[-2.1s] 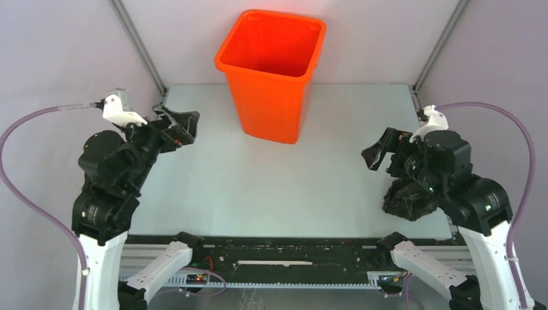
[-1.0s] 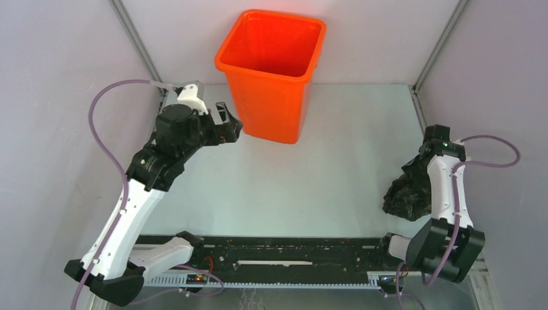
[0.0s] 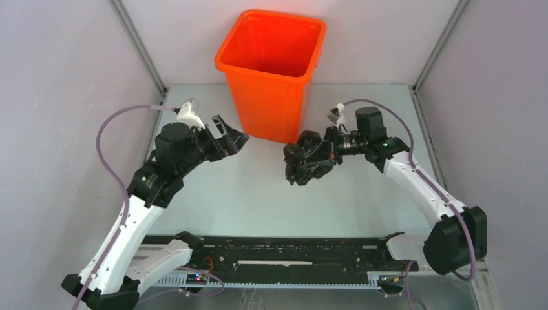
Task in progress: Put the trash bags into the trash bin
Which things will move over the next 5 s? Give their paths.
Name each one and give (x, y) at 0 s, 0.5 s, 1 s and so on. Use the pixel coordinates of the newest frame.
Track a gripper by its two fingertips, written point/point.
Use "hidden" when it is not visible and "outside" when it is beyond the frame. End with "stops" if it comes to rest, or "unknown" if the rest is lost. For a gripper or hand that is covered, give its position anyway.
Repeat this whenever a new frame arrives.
black trash bag: (307, 159) (322, 172) (323, 173) (320, 172) (305, 168) (297, 161) (298, 164) (293, 142) (288, 157) (294, 165) (298, 167)
robot's left gripper: (227, 142)/(247, 135) (256, 164)/(276, 156) (282, 164)/(302, 164) (280, 166)/(299, 174) (277, 170)/(296, 174) (271, 170)/(288, 168) (271, 178)/(272, 178) (244, 125)/(244, 125) (246, 113)/(246, 113) (267, 112)/(267, 112) (275, 104)/(275, 104)
robot's right gripper: (305, 162)/(305, 162) (322, 181)/(334, 187) (339, 167)/(363, 170) (324, 160)/(343, 164) (315, 162)/(315, 162) (313, 154)/(313, 154) (318, 158)/(318, 158) (330, 166)/(333, 166) (328, 161)/(346, 160) (304, 152)/(319, 143) (275, 151)/(295, 142)

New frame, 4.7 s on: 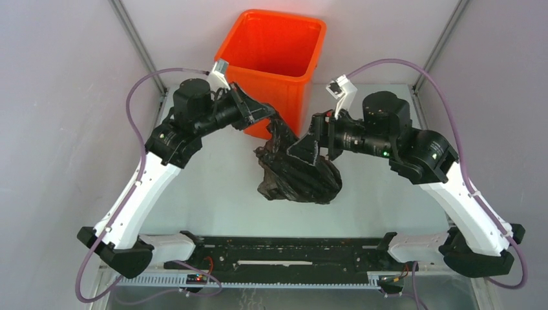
black trash bag: (298, 167) (298, 167) (296, 169) (297, 169) (309, 151) (311, 148) (312, 147) (312, 148) (285, 141) (177, 123) (235, 185)
robot's left gripper: (274, 110)/(274, 110) (281, 105)/(281, 105) (282, 107)/(282, 107) (274, 108)/(280, 106) (234, 137)/(252, 130) (265, 185)/(281, 176) (274, 184)/(288, 177) (279, 176)/(290, 171) (233, 139)/(233, 139) (72, 91)/(72, 91) (220, 181)/(220, 181)
robot's right gripper: (289, 150)/(305, 141) (267, 147)/(290, 139) (259, 153)/(284, 139) (271, 146)/(271, 146) (334, 129)/(334, 129) (338, 122)/(338, 122) (338, 125)/(338, 125) (340, 128)/(340, 128) (341, 143)/(341, 143) (274, 108)/(274, 108) (315, 189)/(315, 189)

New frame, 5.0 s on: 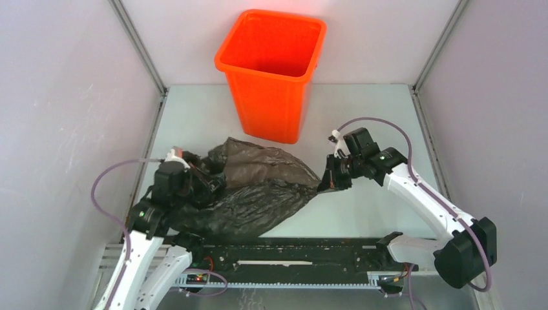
black trash bag: (240, 190) (241, 176) (241, 166) (241, 164) (239, 166) (235, 173) (252, 158) (285, 114) (277, 140) (245, 153) (216, 144)
robot's left gripper: (220, 180)/(220, 180) (222, 123)/(222, 123) (228, 114)/(228, 114) (228, 113)/(228, 113) (226, 116)/(226, 116) (223, 123)/(223, 123) (216, 142)/(216, 142) (182, 40)/(182, 40) (217, 171)/(217, 171) (124, 70)/(124, 70) (172, 118)/(172, 118)
robot's right gripper: (317, 191)/(317, 191) (313, 179)/(319, 181) (320, 161)/(335, 175) (324, 157)/(334, 174) (315, 150)/(324, 166) (303, 159)/(308, 166) (313, 166)/(313, 166) (382, 104)/(382, 104) (347, 199)/(347, 199) (360, 118)/(360, 118) (314, 156)/(314, 156)

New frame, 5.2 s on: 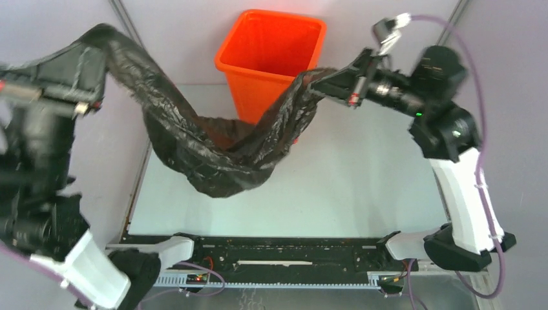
black trash bag: (214, 135) (250, 156) (242, 132) (239, 130) (160, 160) (192, 178) (223, 170) (234, 161) (243, 163) (247, 166) (267, 159)
robot's left gripper: (104, 29)/(104, 29) (190, 139)/(190, 139) (70, 113)/(70, 113) (154, 126)/(154, 126) (21, 199)/(21, 199) (120, 150)/(120, 150) (232, 110)/(232, 110) (266, 110)/(266, 110) (274, 110)/(274, 110) (281, 113)/(281, 113) (257, 121)/(272, 110)
robot's right gripper: (309, 86)/(309, 86) (309, 175)/(309, 175) (318, 104)/(318, 104) (292, 170)/(292, 170) (264, 178)/(264, 178) (293, 158)/(293, 158) (266, 144)/(266, 144) (270, 127)/(273, 131) (264, 128)/(273, 138) (258, 139)/(270, 142) (290, 140)/(290, 140)

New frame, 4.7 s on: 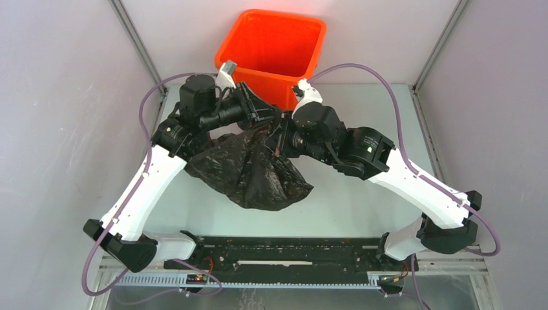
black trash bag: (247, 166) (284, 152) (304, 161) (308, 166) (309, 169) (309, 169) (309, 176) (304, 181) (279, 159) (258, 110) (271, 91)
orange trash bin: (271, 75) (271, 75) (271, 75) (271, 75) (270, 75) (267, 75) (268, 88) (269, 97) stops
robot's left gripper: (280, 115)/(282, 113) (222, 132)/(240, 126) (216, 105)/(230, 90) (239, 75)/(240, 53) (243, 78)/(243, 60) (241, 74)/(241, 68) (247, 94)/(247, 89) (246, 125)/(246, 105) (195, 148)/(199, 136) (193, 166)/(194, 169) (191, 133)/(214, 151)
robot's right gripper: (267, 142)/(267, 142) (316, 126)/(316, 126) (344, 144)/(344, 144) (349, 151)/(349, 151) (348, 151)/(348, 151) (348, 153)/(348, 153) (342, 153)/(342, 153) (332, 160)/(332, 160) (281, 137)/(281, 137) (275, 14)/(275, 14) outside

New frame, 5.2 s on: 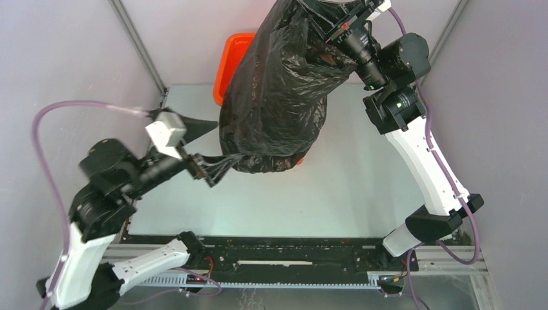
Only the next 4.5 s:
black trash bag: (279, 87) (292, 89) (257, 76) (190, 45) (223, 46) (274, 54) (274, 58) (274, 60) (274, 60) (277, 52)
robot's left gripper: (222, 122)/(244, 150) (273, 110)/(287, 125) (173, 75)/(173, 75) outside outside outside (247, 46)/(278, 51) (179, 115)/(201, 104) (206, 138)/(221, 120) (217, 109)/(217, 109)
robot's right gripper: outside outside (285, 5)/(285, 5) outside (354, 1)/(354, 1) (344, 5)/(344, 5) (350, 7)/(350, 7) (352, 15)/(352, 15) stops

